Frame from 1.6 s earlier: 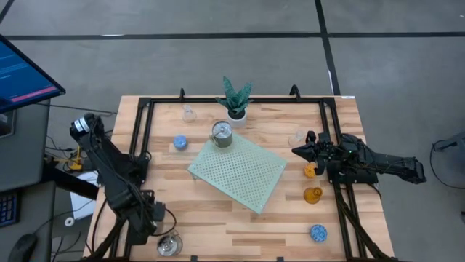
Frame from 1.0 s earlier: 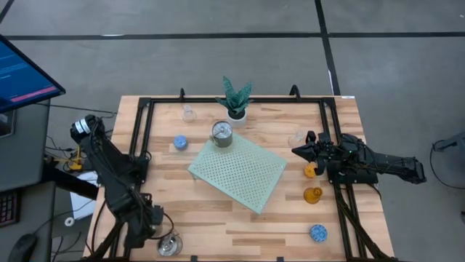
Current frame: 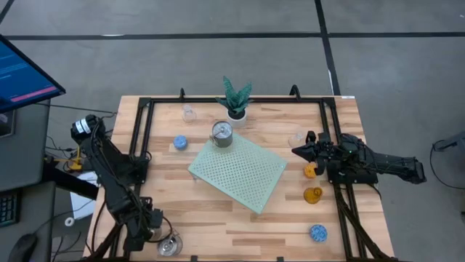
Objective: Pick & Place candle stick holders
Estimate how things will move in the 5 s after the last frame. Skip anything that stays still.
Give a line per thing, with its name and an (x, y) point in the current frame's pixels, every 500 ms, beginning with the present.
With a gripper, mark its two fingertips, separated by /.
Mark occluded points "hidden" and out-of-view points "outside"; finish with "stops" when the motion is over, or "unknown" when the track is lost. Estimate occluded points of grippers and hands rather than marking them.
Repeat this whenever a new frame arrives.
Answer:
steel canister with clasp: (151, 230) (152, 231) (153, 232) (154, 234) (154, 236) (158, 235) (165, 231) (171, 226) (173, 218) stops
left gripper: (155, 226)/(142, 231) (155, 227)/(142, 233) (155, 228)/(142, 235) (155, 230)/(142, 238) (156, 232)/(143, 240) (161, 230)/(148, 239) (168, 226)/(155, 235) (175, 220)/(162, 229) (179, 213)/(166, 223) (181, 211)/(167, 221) (181, 209)/(167, 220)

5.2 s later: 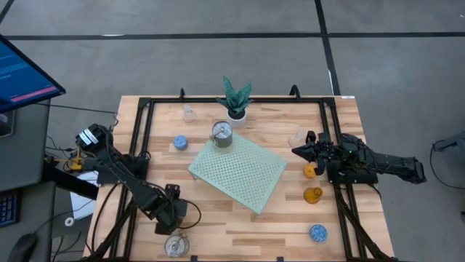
steel canister with clasp: (174, 215) hidden hidden hidden hidden hidden hidden (173, 200) (177, 193) (183, 172) (198, 154)
left gripper: (182, 209)/(167, 220) (183, 205)/(168, 217) (184, 202)/(169, 215) (185, 199)/(170, 213) (185, 197)/(170, 211) (183, 198)/(168, 211) (182, 197)/(166, 210) (180, 192)/(164, 205) (182, 184)/(167, 198) (186, 163)/(174, 180) (199, 143)/(191, 162)

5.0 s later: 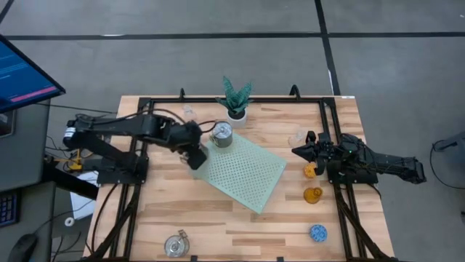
steel canister with clasp: (198, 154) (201, 151) (202, 150) (204, 150) (206, 150) (208, 150) (208, 150) (208, 150) (208, 150) (210, 150) (213, 149)
left gripper: (199, 143)/(191, 162) (204, 141)/(198, 160) (205, 140)/(199, 159) (207, 140)/(200, 159) (209, 140)/(202, 160) (209, 139)/(201, 161) (198, 138)/(191, 160) (187, 147)/(180, 165) (188, 156)/(184, 165) (199, 154)/(197, 157) (196, 157)/(195, 161)

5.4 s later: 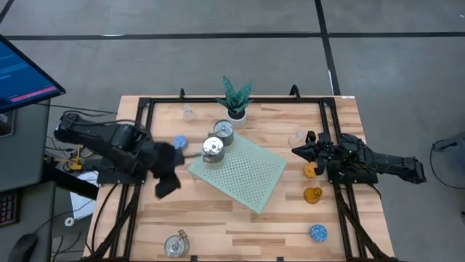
left gripper: (171, 170)/(168, 175) (170, 207)/(161, 215) (177, 219)/(161, 232) (184, 217)/(164, 232) (183, 218)/(161, 234) (184, 226)/(161, 242) (184, 232)/(162, 247) (184, 234)/(162, 249) stops

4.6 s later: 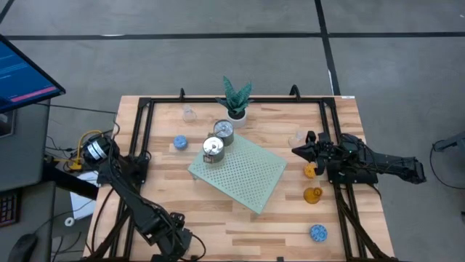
steel canister with clasp: (177, 245) hidden hidden hidden hidden hidden hidden hidden hidden hidden (168, 236)
left gripper: (186, 235)/(164, 250) (186, 236)/(164, 251) (185, 237)/(163, 251) (187, 233)/(165, 247) (188, 229)/(167, 244) (190, 227)/(169, 242) (191, 226)/(171, 241) (192, 226)/(171, 241) (191, 226)/(171, 241) (188, 228)/(170, 241) (182, 231)/(164, 243)

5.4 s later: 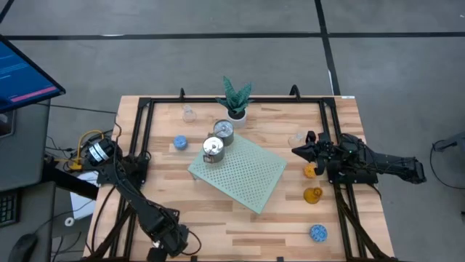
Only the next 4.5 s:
steel canister with clasp: (162, 237) (152, 236) (146, 235) stops
left gripper: (177, 233)/(158, 245) (169, 233)/(150, 244) (165, 232)/(148, 243) (161, 232)/(143, 242) (156, 231)/(136, 241) (151, 231)/(130, 239) (151, 229)/(129, 237) stops

